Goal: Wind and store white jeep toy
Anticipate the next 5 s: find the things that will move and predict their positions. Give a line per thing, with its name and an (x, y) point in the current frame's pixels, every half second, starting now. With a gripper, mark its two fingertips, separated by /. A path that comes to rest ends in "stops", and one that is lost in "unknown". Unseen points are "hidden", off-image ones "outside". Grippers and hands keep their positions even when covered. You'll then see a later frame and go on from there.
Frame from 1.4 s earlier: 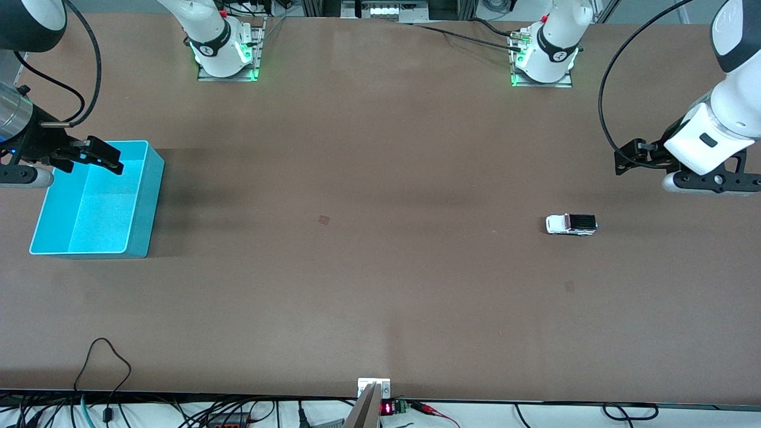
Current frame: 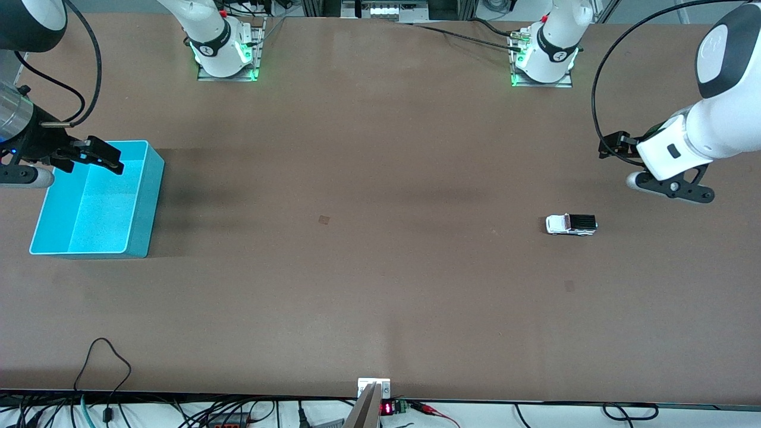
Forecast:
white jeep toy: (571, 225) (571, 225) (571, 225) (571, 225) (570, 224) (569, 222) (576, 221) (609, 222) (607, 222) (597, 221) (559, 220)
robot's left gripper: (604, 154)/(645, 163) (610, 159)/(638, 187) (593, 195)/(606, 228) (577, 205)/(583, 236) (578, 203)/(583, 230) (578, 212)/(580, 227) (582, 212)/(584, 227) (621, 213)/(623, 227) (633, 212)/(635, 232) (654, 206)/(658, 240) (655, 190)/(670, 225)

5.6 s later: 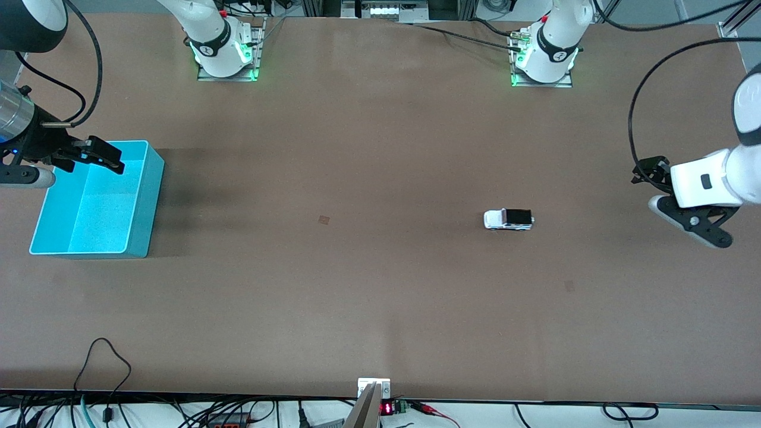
white jeep toy: (509, 219) (461, 217) (413, 216) (369, 215) (341, 214) (335, 214) (335, 214) (335, 214) hidden hidden (335, 214)
robot's left gripper: (637, 180)/(675, 204) (630, 191)/(676, 192) (636, 181)/(681, 178) (634, 178)/(680, 176) stops
robot's right gripper: (75, 168)/(120, 170) (75, 168)/(120, 170) (75, 168)/(120, 170) (75, 167)/(121, 169) (77, 165)/(122, 166) (113, 174)/(156, 170) (212, 181)/(249, 164) (286, 216)/(309, 187) (325, 227)/(338, 197) (330, 232)/(341, 203) (334, 228)/(344, 200)

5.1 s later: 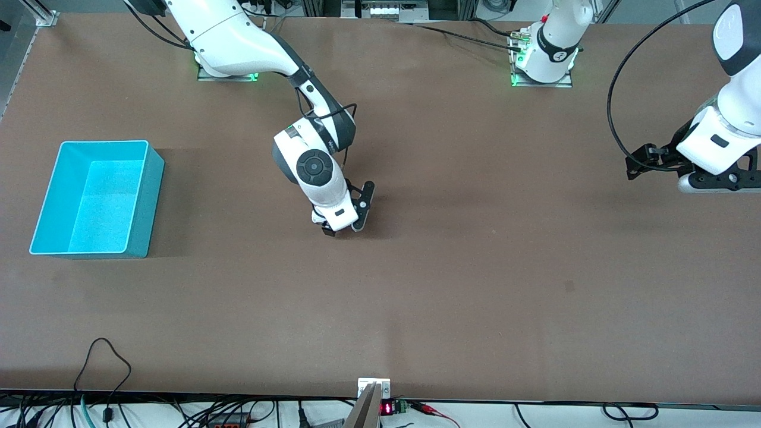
white jeep toy: (335, 214) (323, 213) (302, 212) (235, 214) (166, 208) (119, 200) (104, 190) (109, 179) (114, 175) (117, 176) (120, 177)
robot's right gripper: (335, 228)/(344, 200) (340, 222)/(345, 207) (301, 229)/(312, 214) (228, 226)/(247, 215) (155, 222)/(177, 217) (97, 208)/(119, 207) (87, 191)/(105, 191) (97, 181)/(115, 182) (103, 180)/(120, 181) (107, 181)/(126, 182) (83, 192)/(117, 191)

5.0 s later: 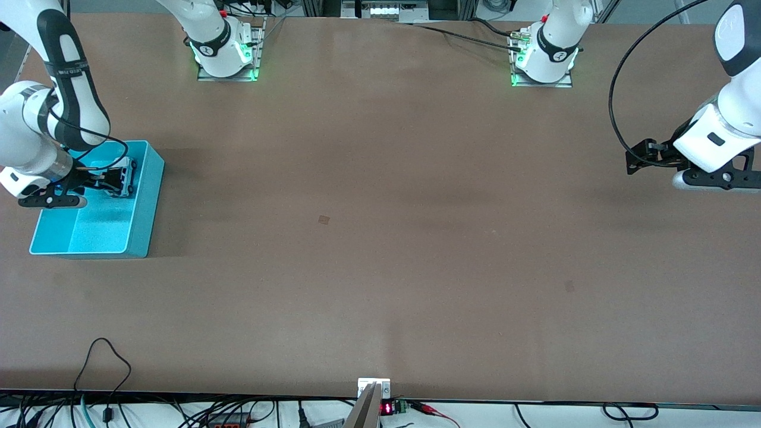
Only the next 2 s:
robot's right gripper: (83, 192)/(117, 191) (64, 199)/(103, 193) (57, 206)/(99, 199) (67, 199)/(109, 196) (66, 174)/(111, 171)

